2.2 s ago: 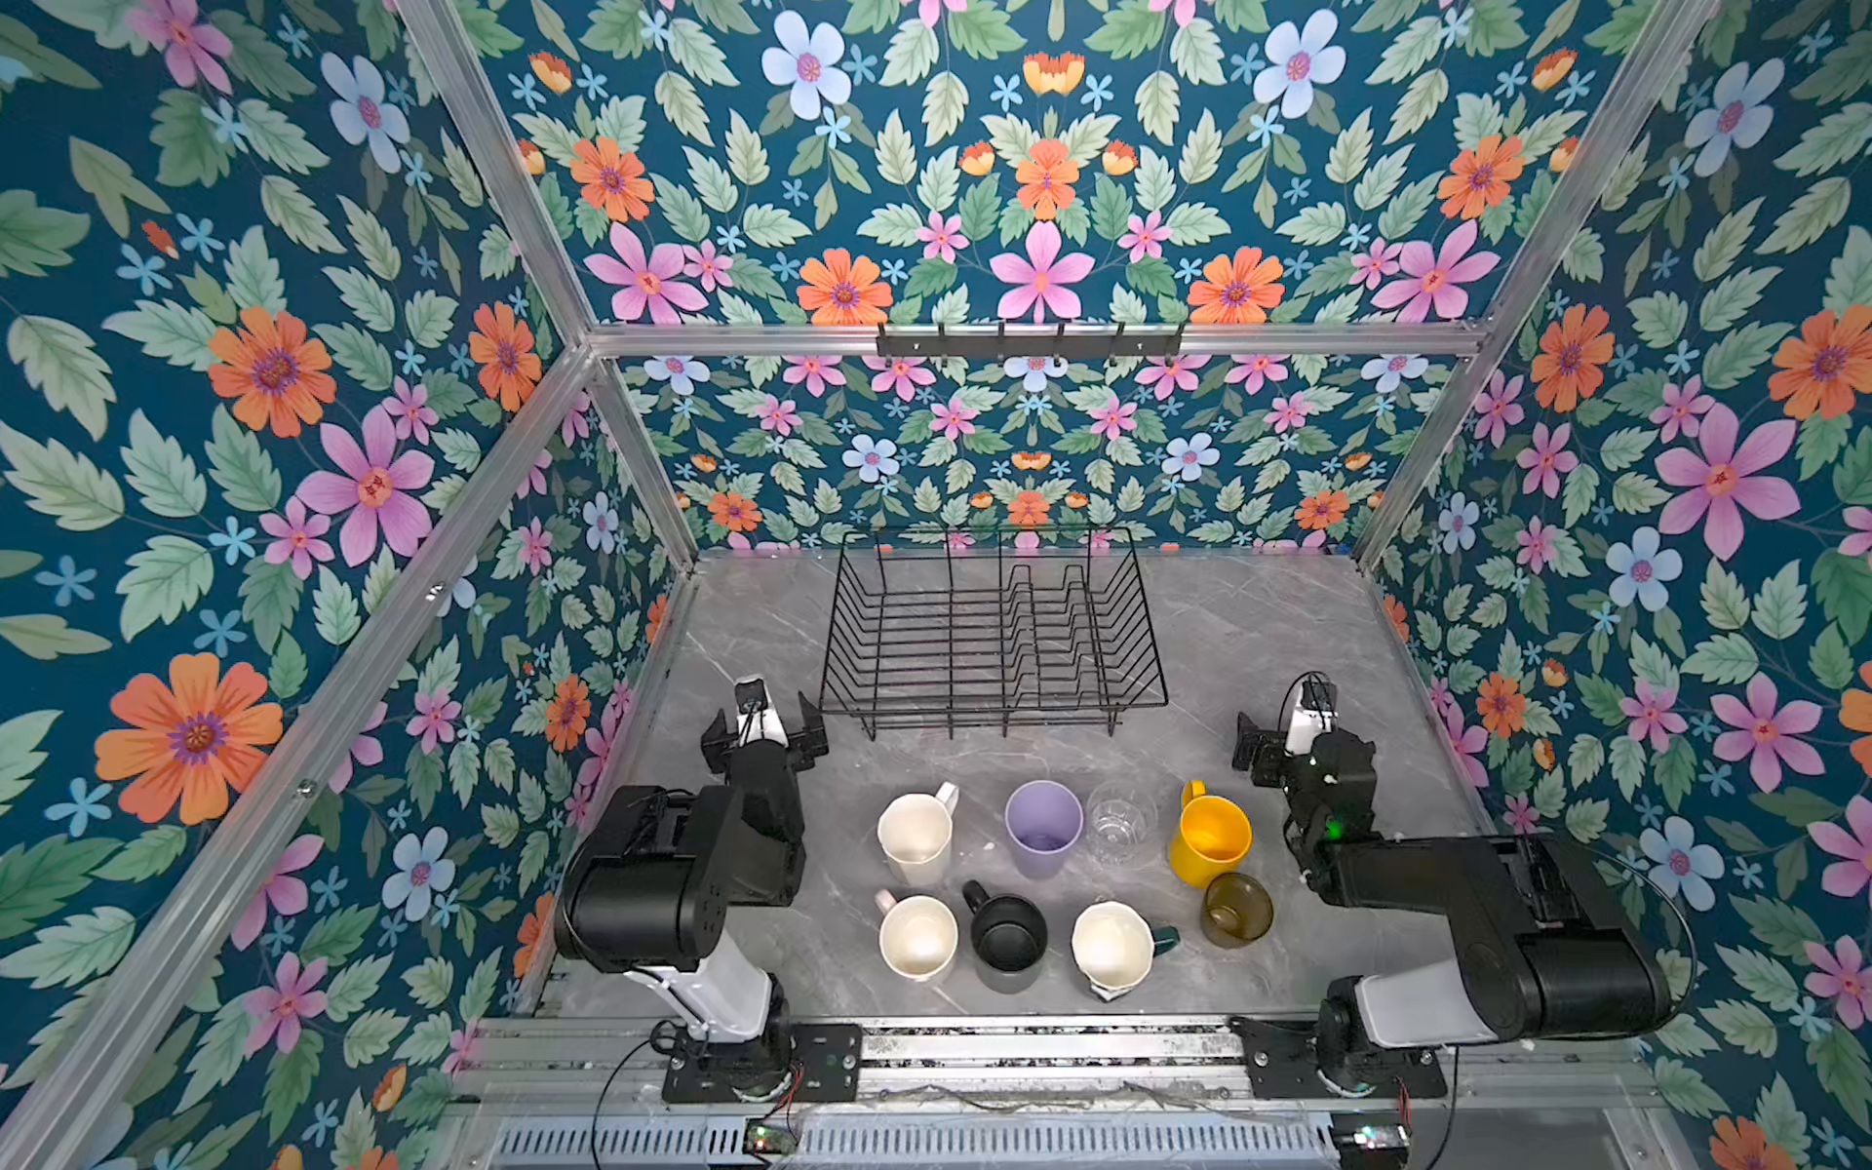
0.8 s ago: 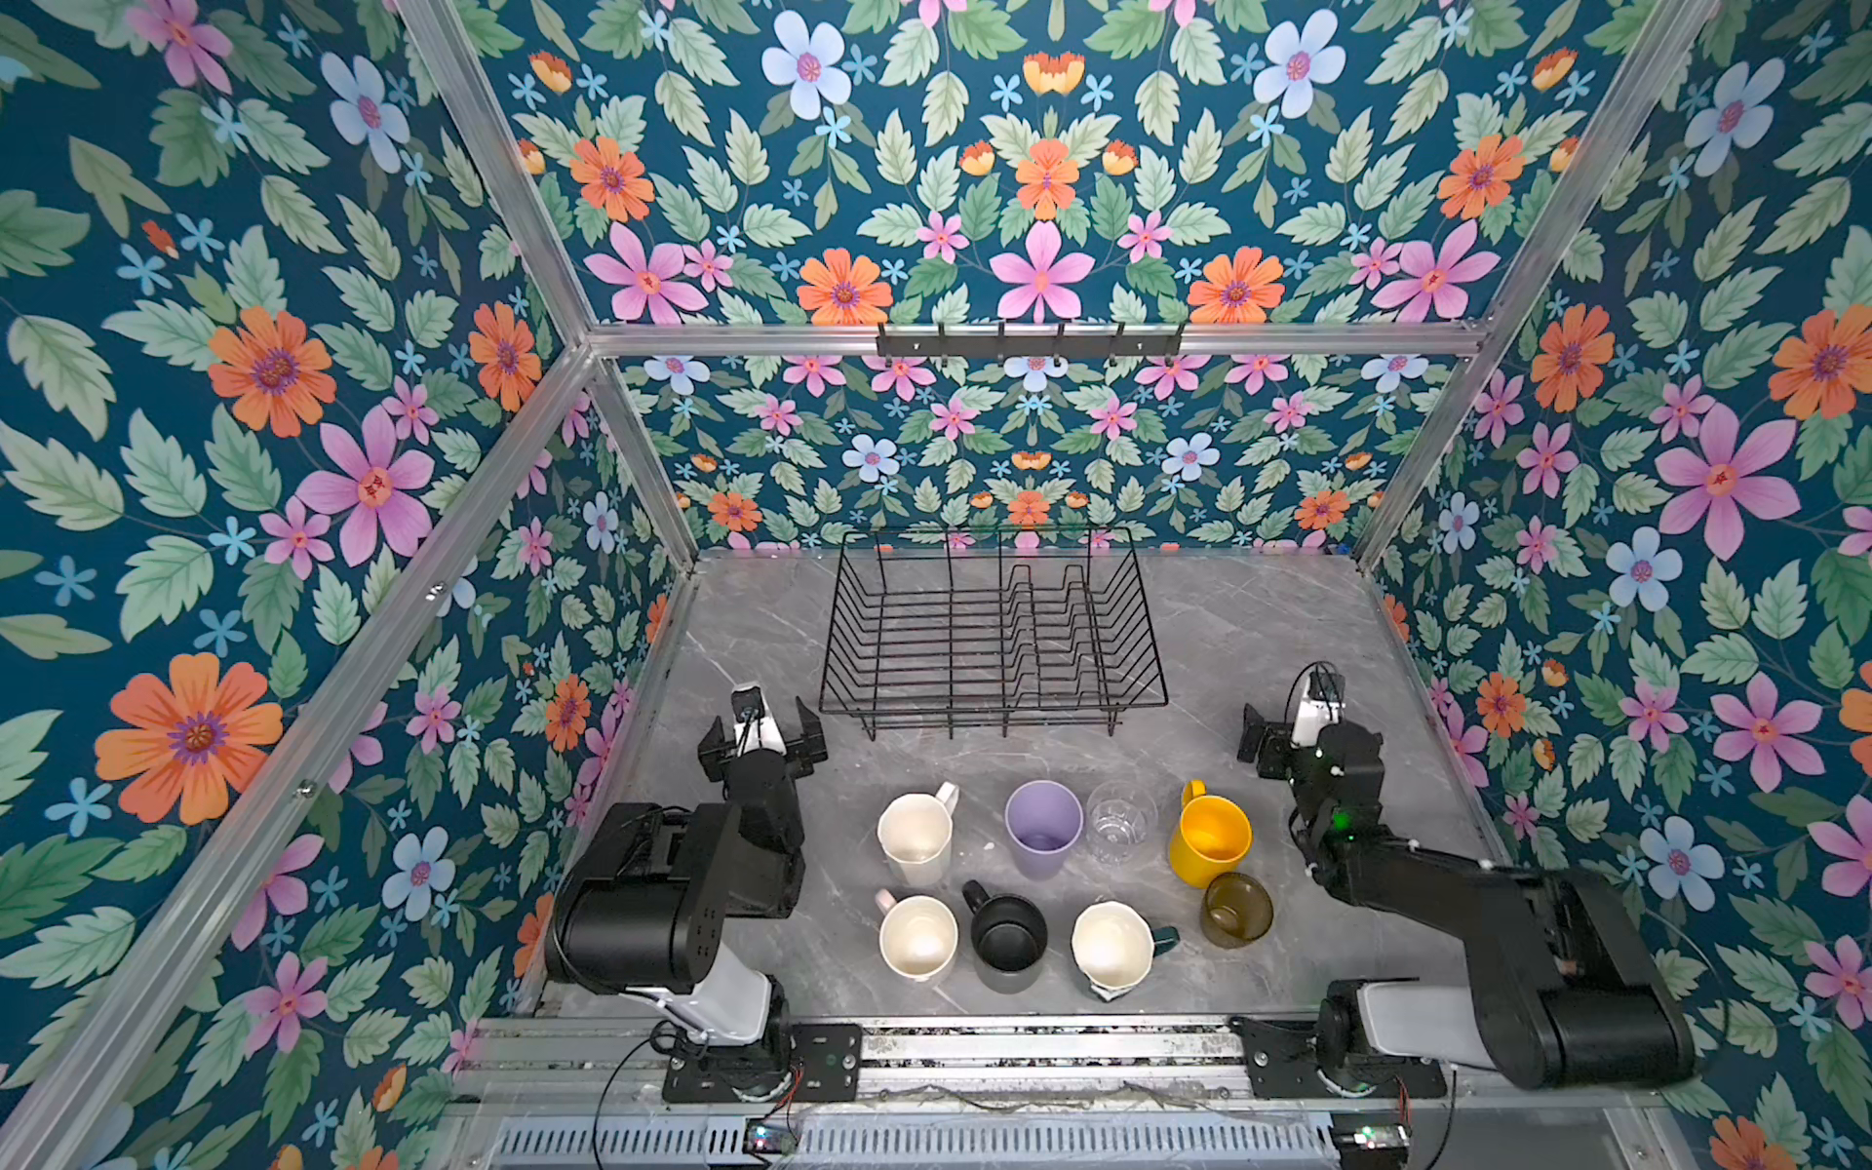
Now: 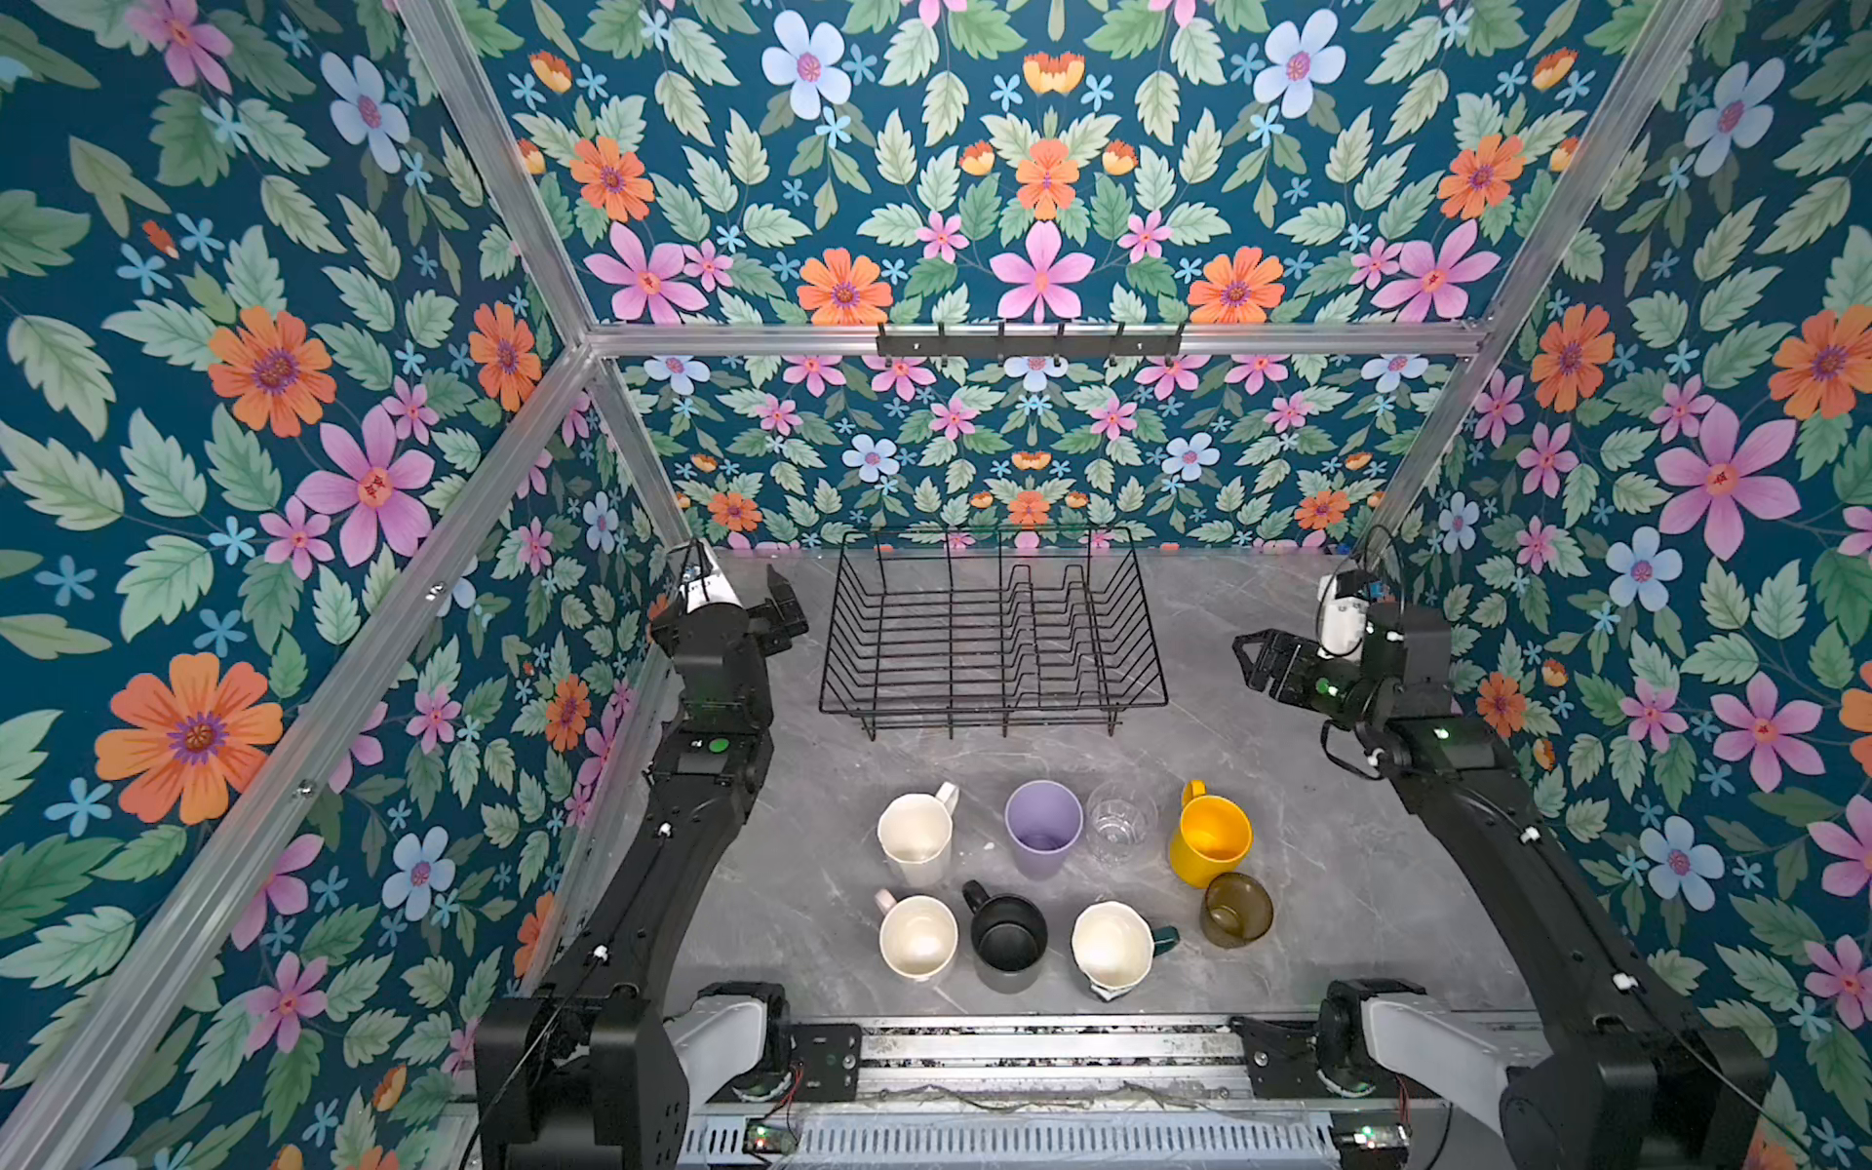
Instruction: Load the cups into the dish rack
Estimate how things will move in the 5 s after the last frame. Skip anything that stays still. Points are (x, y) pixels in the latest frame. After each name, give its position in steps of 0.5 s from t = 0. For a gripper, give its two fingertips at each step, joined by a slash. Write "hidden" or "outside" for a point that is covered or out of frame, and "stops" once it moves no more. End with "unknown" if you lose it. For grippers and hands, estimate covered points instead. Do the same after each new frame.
black wire dish rack: (992, 641) (992, 641) (992, 641) (992, 641) (997, 643) (1009, 655) (1042, 652) stops
robot's left gripper: (688, 597)/(771, 571) (730, 600)/(811, 588) (735, 601)/(816, 591) (737, 601)/(818, 591) (738, 600)/(819, 592) (739, 600)/(820, 592) (739, 599)/(821, 591) (740, 599)/(821, 591) (738, 601)/(818, 590) (771, 664)/(838, 651) (861, 770)/(914, 764)
robot's right gripper: (1237, 643)/(1292, 659) (1172, 644)/(1217, 656) (1156, 650)/(1188, 656) (1148, 656)/(1167, 658) (1155, 661)/(1158, 661) (1171, 677)/(1175, 677) (1213, 682)/(1218, 683) (1205, 677)/(1209, 678) (1203, 655)/(1249, 660) (1229, 632)/(1296, 651) (1228, 645)/(1294, 665)

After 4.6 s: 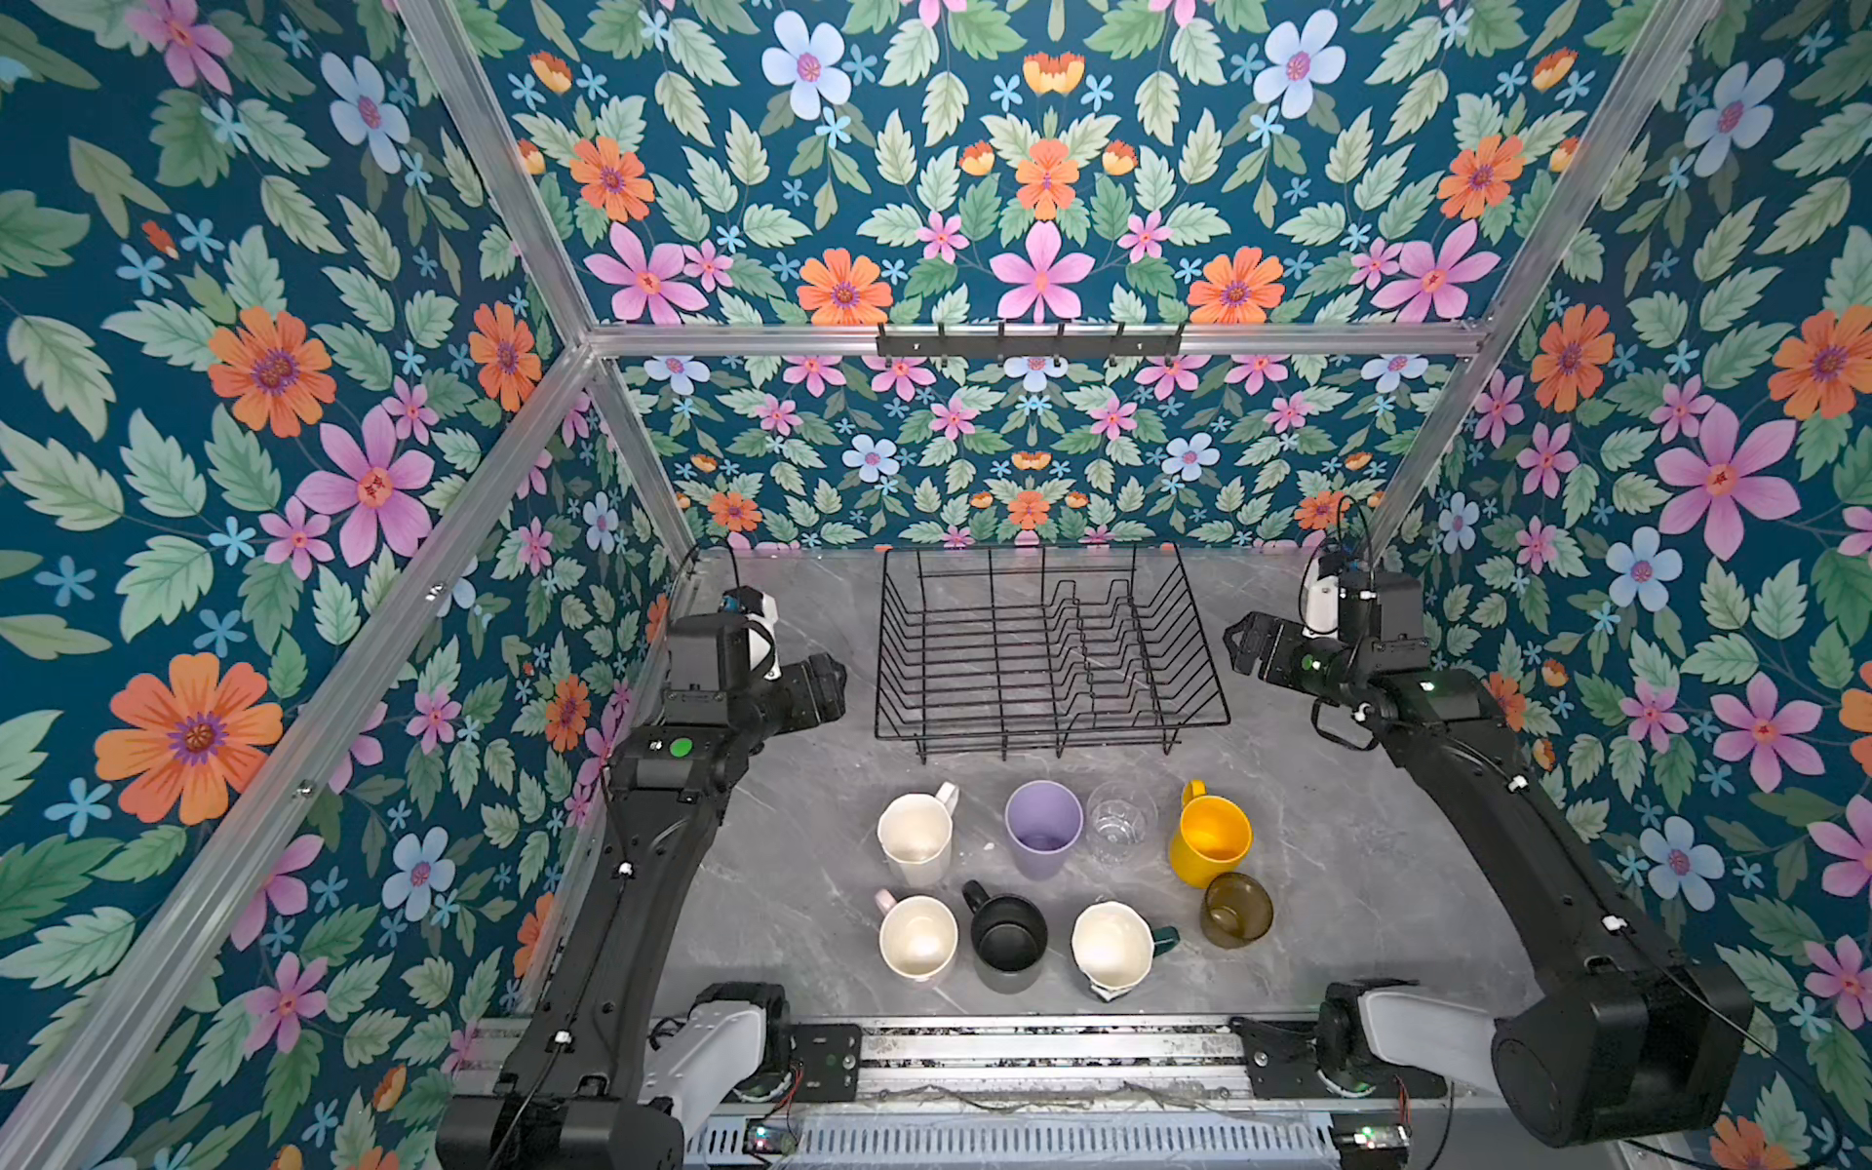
white mug with lettering: (918, 837) (918, 837) (918, 837) (918, 837) (922, 833) (926, 822) (930, 799) (922, 740) (945, 649) (997, 614) (1025, 615)
robot's left gripper: (784, 685)/(847, 672) (857, 785)/(909, 779) (851, 824)/(894, 818) (870, 824)/(904, 821) (885, 823)/(908, 820) (896, 824)/(901, 824) (898, 802)/(903, 802) (887, 761)/(892, 761) (907, 648)/(912, 648) (966, 605)/(968, 605) (986, 614)/(987, 615)
robot's right gripper: (1228, 634)/(1294, 654) (1228, 648)/(1294, 669) (1224, 654)/(1289, 674) (1221, 658)/(1285, 678) (1218, 664)/(1281, 683) (1215, 665)/(1278, 684) (1215, 664)/(1278, 683) (1215, 656)/(1276, 674) (1203, 641)/(1253, 653) (1172, 636)/(1188, 628) (1132, 643)/(1135, 608)

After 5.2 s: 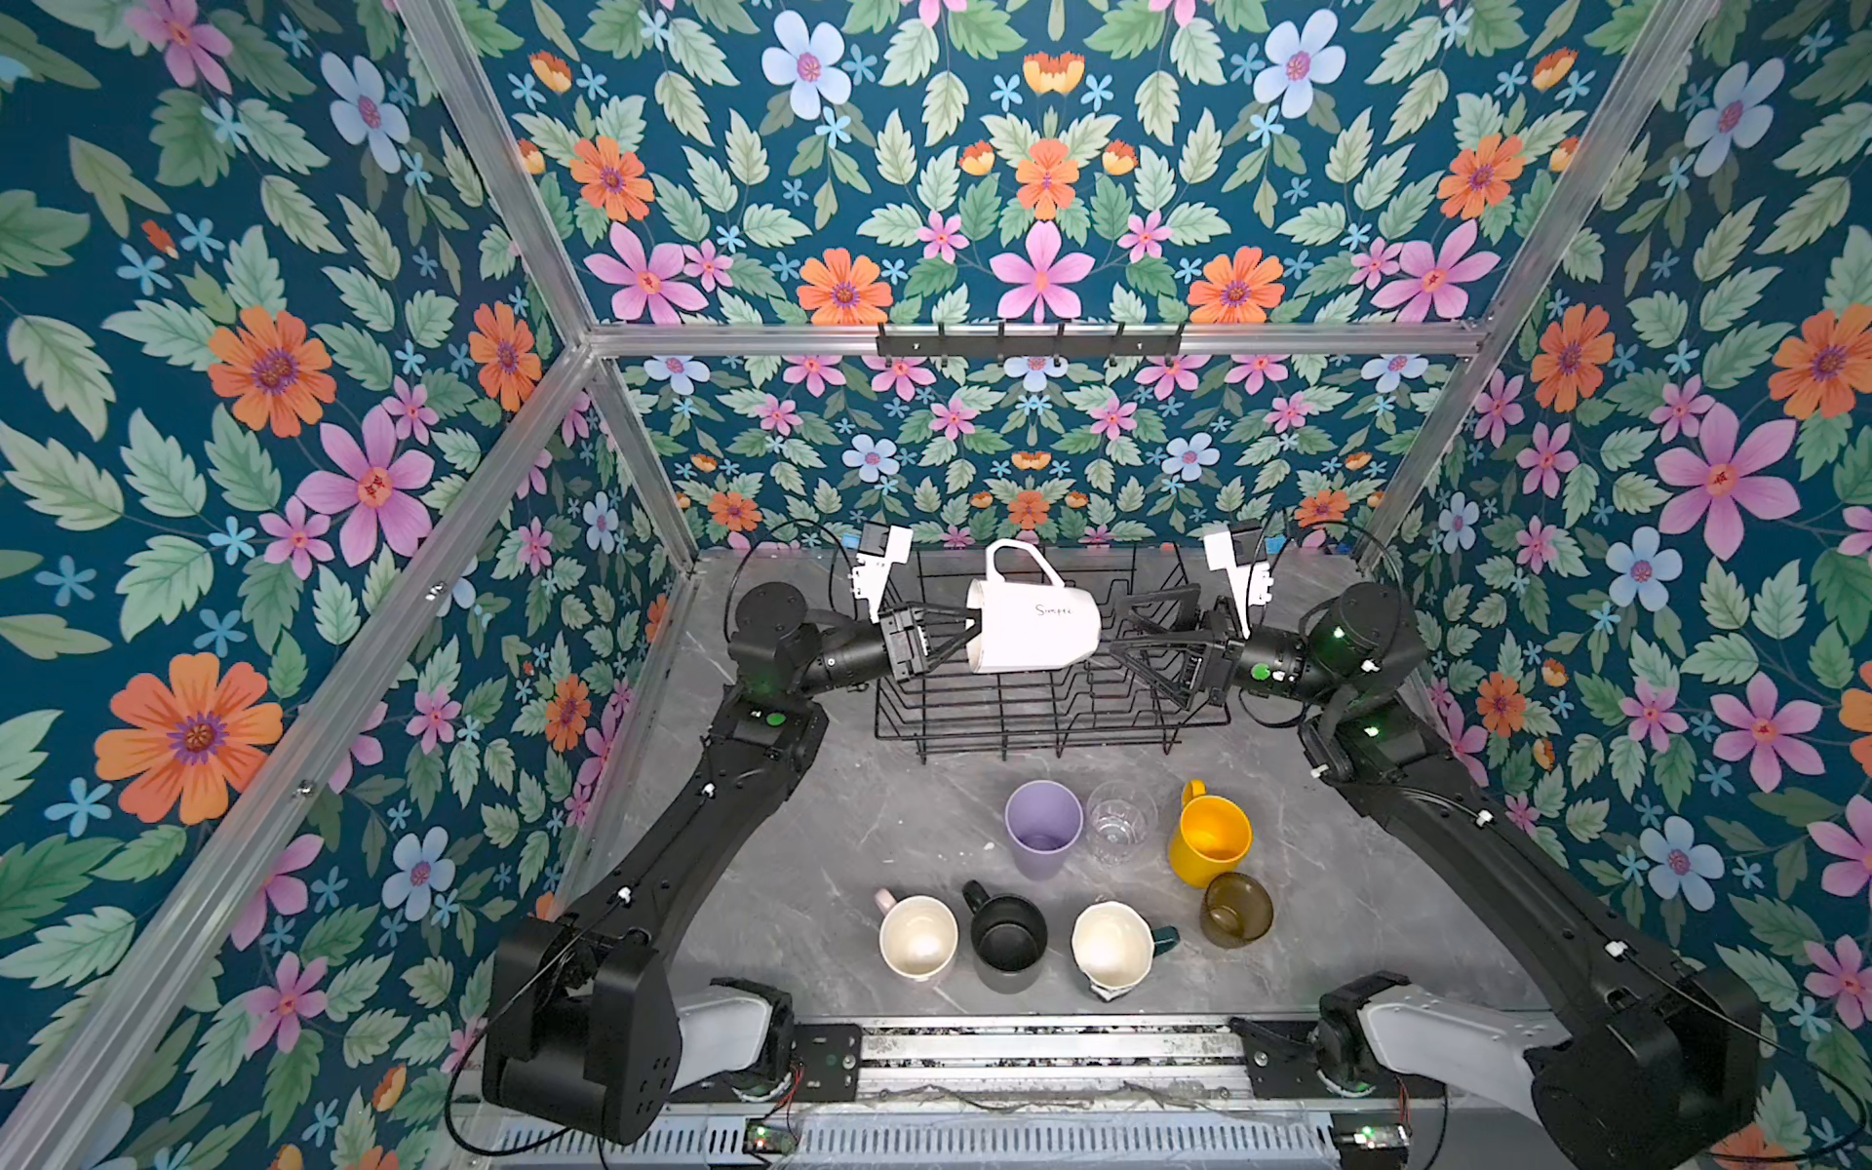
white mug with lettering: (1030, 620) (1038, 629) (1038, 629) (1037, 627) (1033, 626) (1035, 623) (1047, 616) (1097, 595) (1155, 588) stops
robot's left gripper: (988, 616)/(989, 617) (996, 624)/(996, 625) (998, 624)/(999, 624) (998, 624)/(999, 624) (999, 625)/(1000, 626) (1000, 623)/(1001, 623) (996, 616)/(1001, 619) (935, 602)/(971, 610) (808, 598)/(886, 596) (770, 595)/(856, 597) (763, 604)/(849, 605)
robot's right gripper: (1114, 643)/(1117, 604) (1068, 648)/(1073, 609) (1040, 653)/(1046, 616) (1031, 649)/(1035, 612) (1031, 651)/(1031, 620) (1032, 647)/(1034, 617) (1040, 640)/(1048, 616) (1093, 596)/(1121, 586) (1140, 593)/(1196, 599) (1137, 581)/(1196, 583) (1127, 572)/(1184, 571)

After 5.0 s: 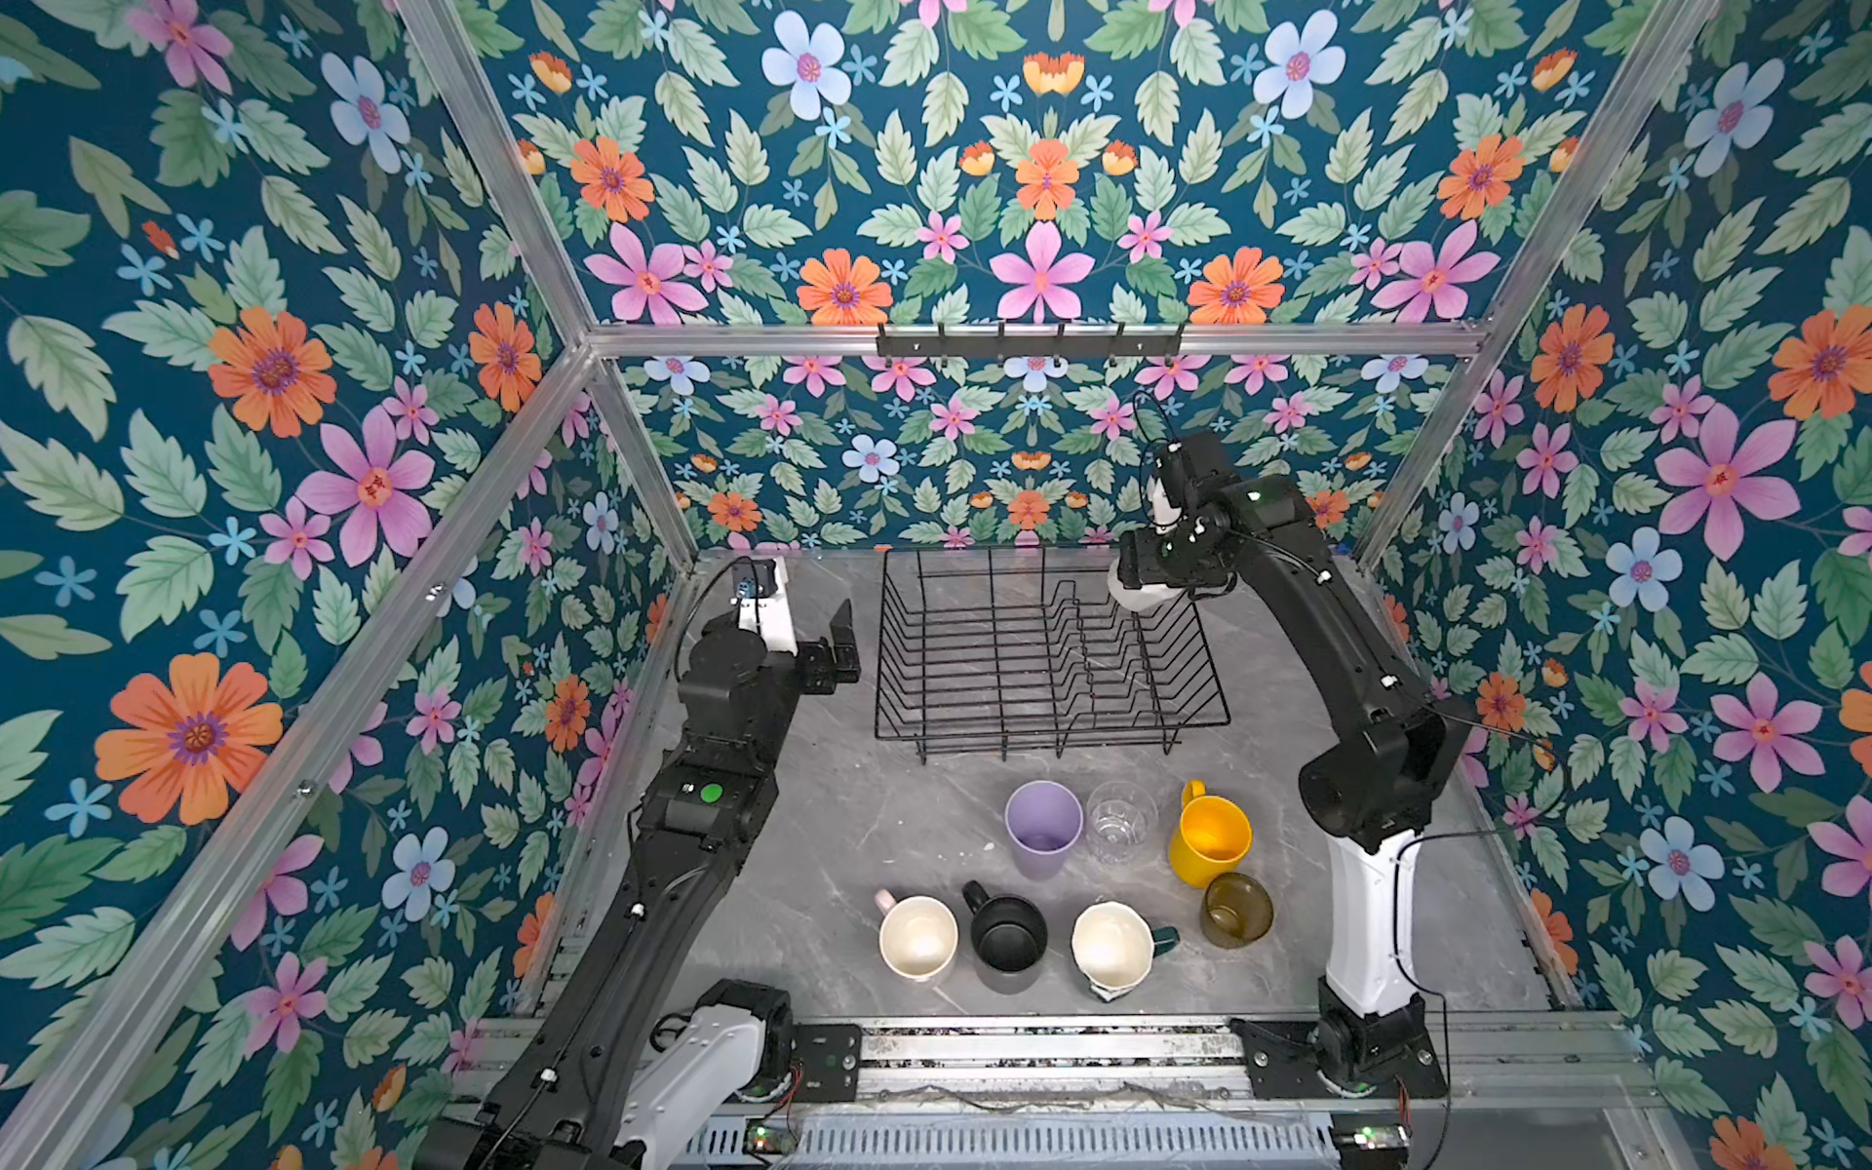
white mug with lettering: (1144, 579) (1141, 582) (1141, 588) (1134, 597) (1129, 607) stops
robot's left gripper: (763, 604)/(849, 605) (760, 605)/(847, 606) (757, 605)/(845, 605) (757, 605)/(845, 605) (756, 605)/(843, 605) (755, 605)/(842, 606) (753, 606)/(840, 605) (735, 618)/(823, 609) (754, 757)/(813, 732) (787, 830)/(832, 805) (848, 864)/(895, 850)
robot's right gripper: (1127, 572)/(1184, 571) (1123, 577)/(1176, 574) (1121, 585)/(1174, 581) (1117, 600)/(1167, 596) (1112, 608)/(1162, 605) (1110, 612)/(1163, 609) (1111, 601)/(1166, 598) (1139, 584)/(1200, 584) (1161, 628)/(1230, 628) (1150, 646)/(1216, 646) (1152, 661)/(1218, 664)

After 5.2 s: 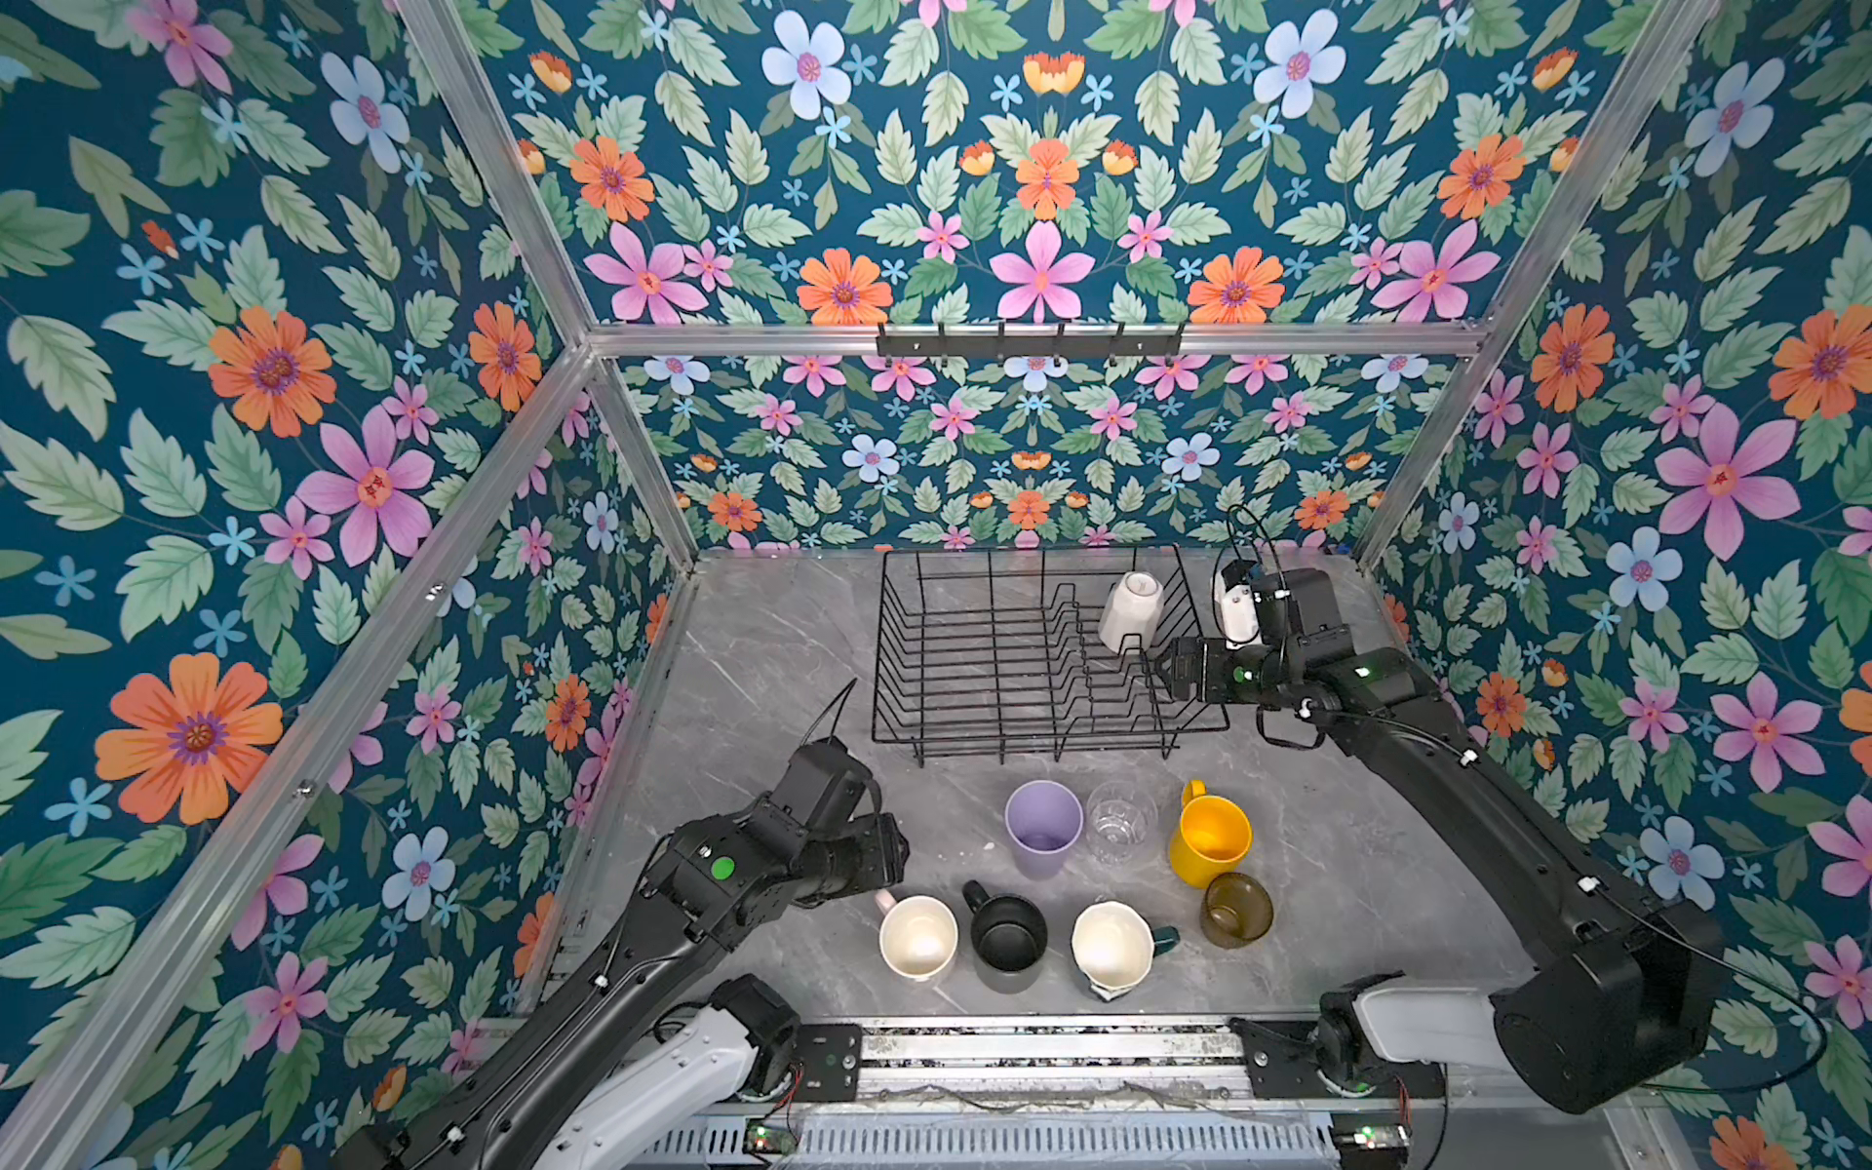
pale pink mug: (918, 936) (918, 936) (918, 936) (918, 936) (925, 932) (920, 889) (916, 809) (948, 774) (980, 739) (1006, 711) (1006, 714)
robot's left gripper: (862, 864)/(909, 853) (862, 914)/(906, 908) (866, 935)/(905, 931) (884, 938)/(914, 936) (894, 940)/(906, 939) (887, 917)/(892, 916) (891, 792)/(896, 792) (896, 663)/(900, 665) (957, 677)/(959, 680) (967, 689)/(969, 693) (967, 692)/(968, 695)
robot's right gripper: (1157, 666)/(1224, 668) (1162, 675)/(1228, 678) (1161, 678)/(1228, 681) (1160, 683)/(1227, 687) (1159, 685)/(1225, 688) (1158, 687)/(1223, 690) (1152, 670)/(1211, 668) (1118, 663)/(1151, 660) (1112, 662)/(1131, 663) (1085, 679)/(1096, 674) (1059, 696)/(1067, 686)

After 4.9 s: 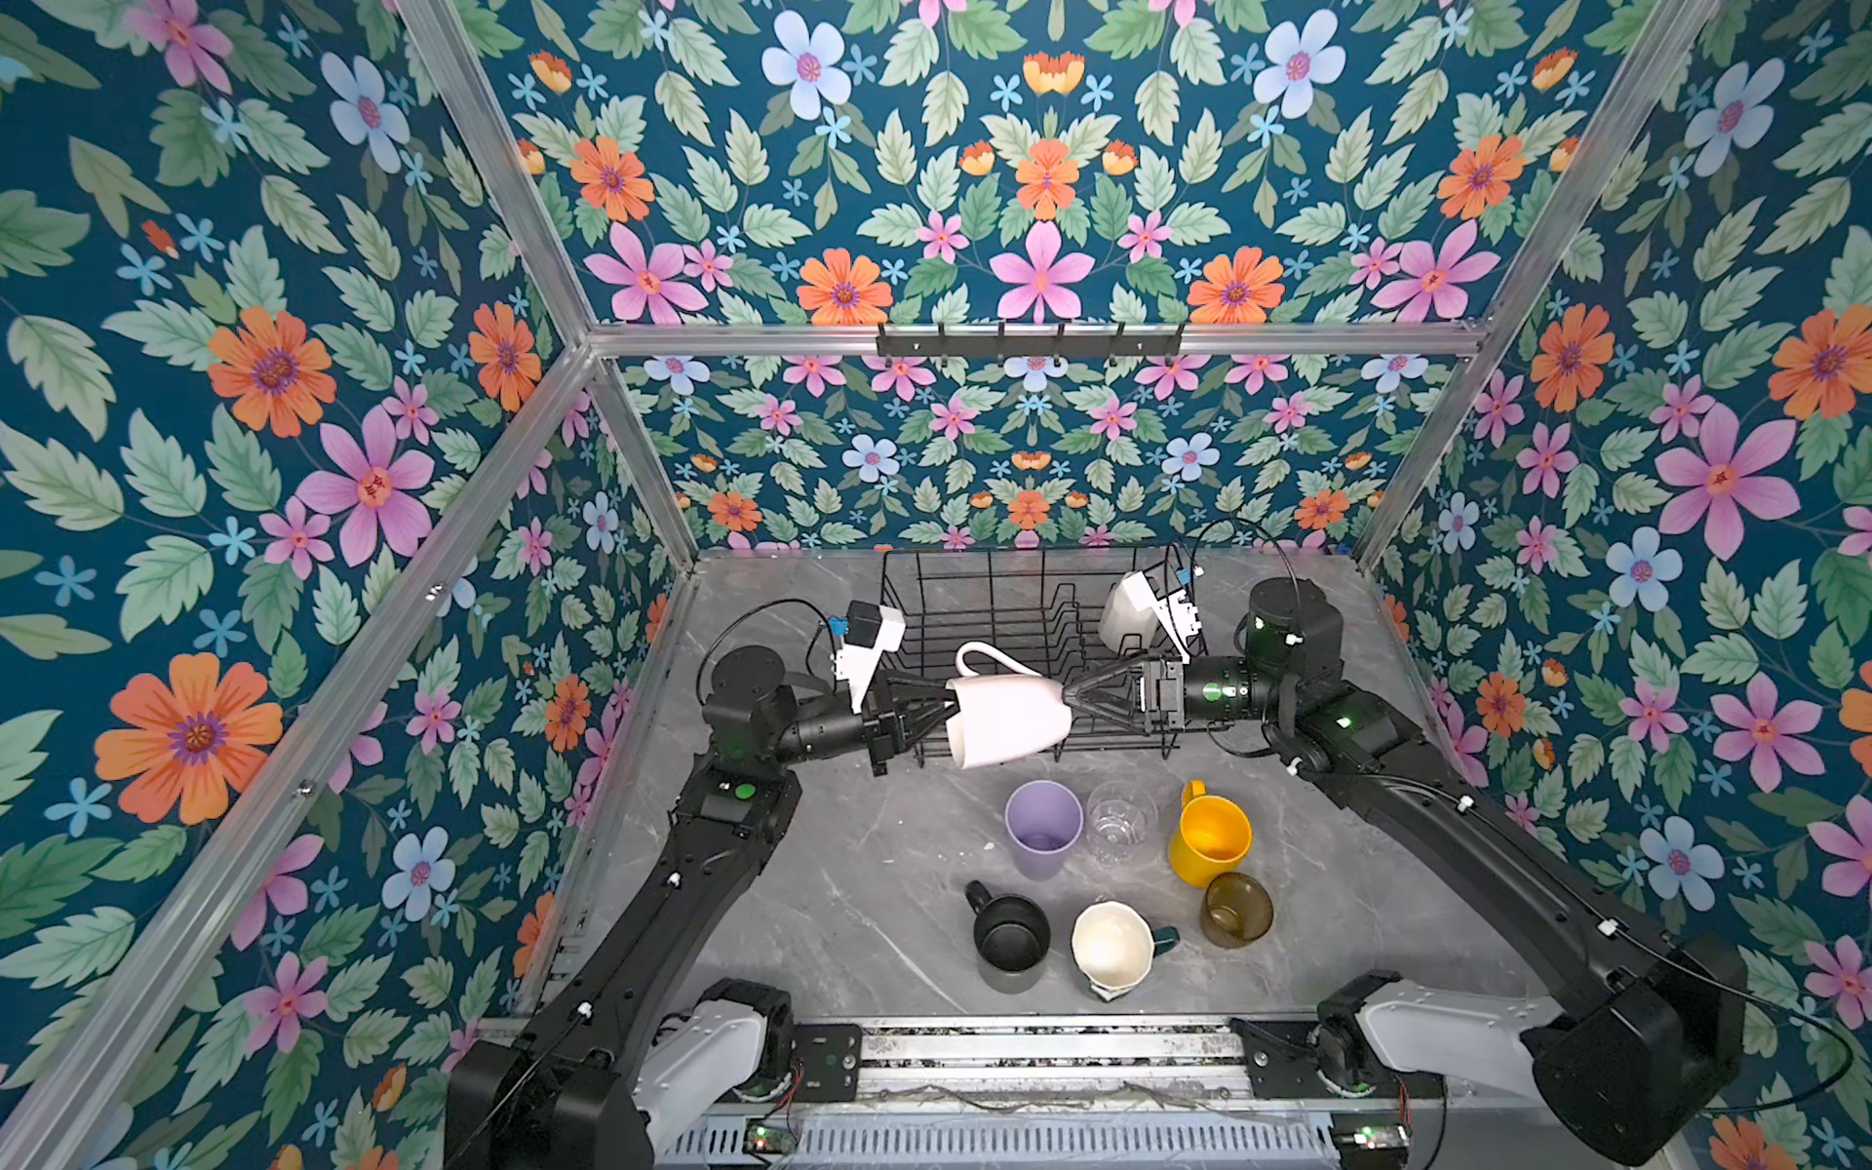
pale pink mug: (1006, 714) (1006, 714) (1006, 714) (1006, 716) (1006, 717) (1005, 717) (1004, 717) (1003, 714) (1014, 703) (1048, 680) (1094, 654)
robot's left gripper: (967, 692)/(968, 696) (967, 693)/(969, 696) (968, 694)/(969, 697) (969, 695)/(970, 698) (971, 691)/(972, 694) (971, 690)/(971, 693) (971, 693)/(971, 696) (971, 692)/(972, 695) (966, 669)/(972, 688) (950, 653)/(975, 695) (883, 631)/(941, 655)
robot's right gripper: (1065, 692)/(1074, 683) (1033, 705)/(1041, 695) (1001, 712)/(1008, 702) (988, 717)/(994, 708) (989, 722)/(992, 710) (992, 727)/(993, 715) (994, 728)/(993, 717) (996, 724)/(996, 713) (1003, 710)/(1014, 702) (1034, 693)/(1052, 683) (1078, 664)/(1121, 657)

